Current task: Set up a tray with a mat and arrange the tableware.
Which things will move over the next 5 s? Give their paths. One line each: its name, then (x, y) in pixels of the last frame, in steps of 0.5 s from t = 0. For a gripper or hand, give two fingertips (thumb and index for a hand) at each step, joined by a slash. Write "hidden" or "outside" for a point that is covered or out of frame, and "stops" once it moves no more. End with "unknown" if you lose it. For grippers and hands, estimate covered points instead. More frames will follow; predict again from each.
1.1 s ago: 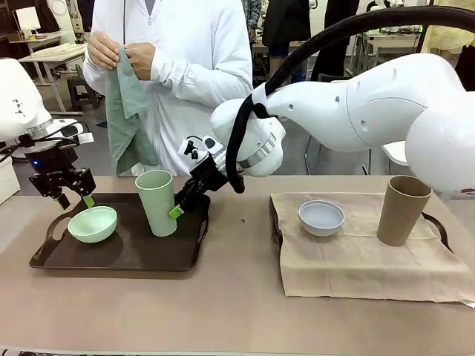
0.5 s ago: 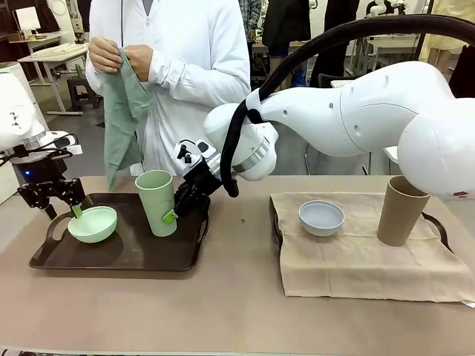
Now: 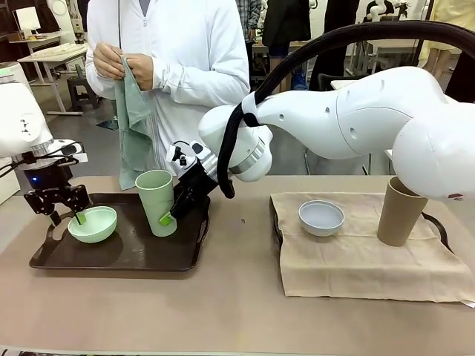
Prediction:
light green bowl: (93, 224) (93, 224) (91, 224) (90, 218) (78, 197) (67, 176) (62, 167) stops
tall light green cup: (157, 202) (156, 203) (155, 204) (154, 200) (145, 184) (136, 167) (131, 159) stops
green cloth mat: (134, 125) (134, 125) (133, 115) (125, 106) (124, 142) (123, 178) (117, 213) (116, 237) (119, 245) stops
hand on the left: (122, 52)/(124, 65) (115, 53)/(119, 59) (94, 46)/(98, 53) (52, 48)/(61, 56) (46, 109)/(48, 116) (40, 169)/(35, 175) (23, 226)/(19, 234) (37, 247)/(17, 267) (50, 222)/(28, 241) (105, 145)/(102, 153) (107, 136)/(105, 146)
hand on the right: (123, 56)/(127, 62) (129, 56)/(127, 61) (147, 52)/(143, 57) (179, 51)/(174, 56) (186, 108)/(181, 117) (193, 165)/(188, 179) (187, 225)/(182, 237) (186, 250)/(183, 267) (200, 240)/(196, 260) outside outside
robot's left gripper: (81, 223)/(58, 225) (74, 227)/(73, 227) (75, 226)/(73, 227) (73, 224)/(71, 224) (45, 176)/(44, 177) (39, 170)/(37, 170) stops
robot's right gripper: (164, 208)/(161, 223) (156, 220)/(156, 220) (157, 216)/(157, 223) (157, 208)/(156, 222) (138, 171)/(138, 190) (140, 168)/(140, 188) stops

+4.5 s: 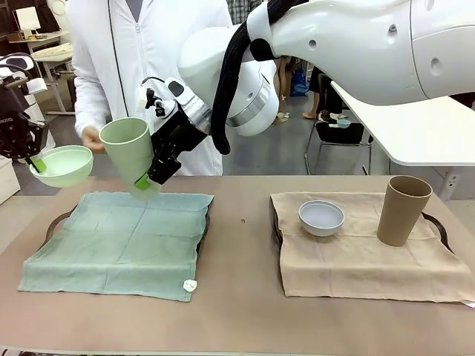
light green bowl: (62, 166) (62, 166) (62, 166) (70, 184) (79, 205) (97, 207) (106, 215) (106, 220) stops
tall light green cup: (131, 157) (131, 157) (131, 157) (134, 175) (138, 197) (157, 200) (163, 205) (163, 206) (165, 205) (168, 203) (169, 204)
hand on the left: (105, 145)/(102, 153) (107, 136)/(105, 146) (109, 130)/(108, 141) outside outside (128, 174)/(122, 185) (128, 174)/(123, 185) (128, 174)/(123, 185) (125, 175)/(119, 186) (119, 177)/(113, 188) outside
robot's left gripper: (41, 171)/(39, 171) (41, 171)/(39, 171) (41, 171)/(39, 171) (45, 182)/(44, 183) (61, 210)/(60, 210) (80, 212)/(79, 213) (90, 217)/(88, 217) (100, 223)/(75, 226) (97, 222)/(77, 226) (88, 220)/(65, 227) (47, 200)/(21, 208)
robot's right gripper: (138, 167)/(138, 187) (138, 167)/(138, 187) (138, 167)/(138, 187) (136, 180)/(138, 200) (141, 206)/(143, 225) (160, 208)/(163, 226) (164, 211)/(166, 230) (165, 209)/(167, 231) (168, 204)/(168, 224) (187, 194)/(181, 210) (207, 186)/(200, 203)

